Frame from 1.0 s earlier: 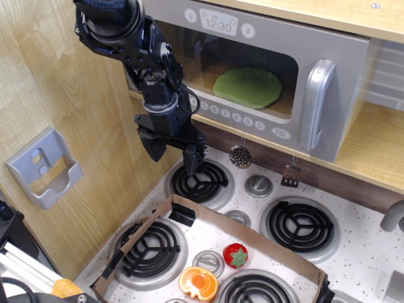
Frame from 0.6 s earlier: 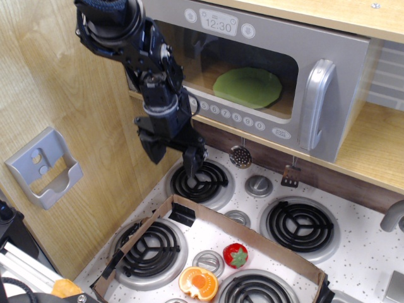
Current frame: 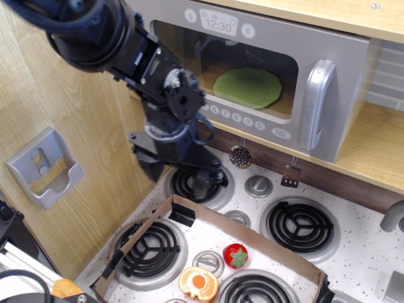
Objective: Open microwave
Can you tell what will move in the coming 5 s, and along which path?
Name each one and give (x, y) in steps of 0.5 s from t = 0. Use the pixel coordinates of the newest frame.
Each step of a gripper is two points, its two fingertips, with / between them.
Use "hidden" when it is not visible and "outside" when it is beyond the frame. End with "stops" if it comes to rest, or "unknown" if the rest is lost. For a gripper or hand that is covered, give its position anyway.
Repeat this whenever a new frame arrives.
gray microwave door: (236, 73) (236, 73) (236, 73) (236, 73) (236, 73) (236, 73) (236, 73) (229, 85) (219, 95) stops
black robot gripper: (155, 181)/(201, 198) (205, 174)/(259, 192) (256, 158)/(311, 177) (275, 135)/(328, 157) (263, 120)/(309, 140) (276, 119)/(313, 135) (290, 118)/(317, 129) (266, 169)/(292, 177) (240, 199)/(286, 209) (303, 216)/(360, 230) (353, 196)/(403, 215)

